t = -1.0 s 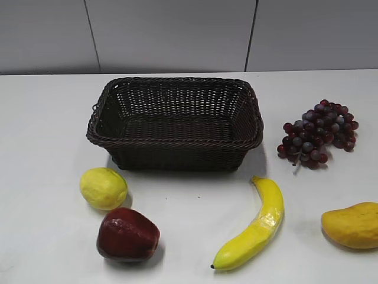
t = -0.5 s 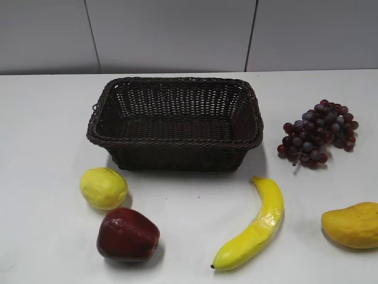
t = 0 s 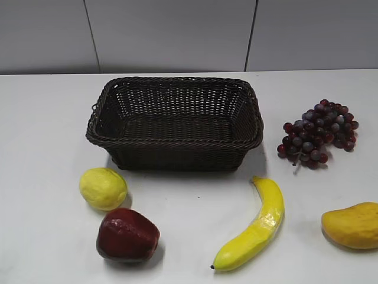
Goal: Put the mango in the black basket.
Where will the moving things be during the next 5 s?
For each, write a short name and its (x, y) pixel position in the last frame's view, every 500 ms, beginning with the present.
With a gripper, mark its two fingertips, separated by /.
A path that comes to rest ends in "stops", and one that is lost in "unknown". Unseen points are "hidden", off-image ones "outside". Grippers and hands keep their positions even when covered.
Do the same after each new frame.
yellow-orange mango: (354, 225) (354, 225) (354, 225) (354, 225) (345, 199) (336, 172) (280, 141) (206, 107) (173, 104) (157, 113) (148, 118)
black robot gripper: outside outside outside (371, 244)/(367, 218) (361, 220)/(358, 193) (351, 194)/(349, 168) (296, 163)/(293, 138) (222, 129)/(220, 107) (250, 111)/(250, 93) (317, 99)/(320, 85) outside

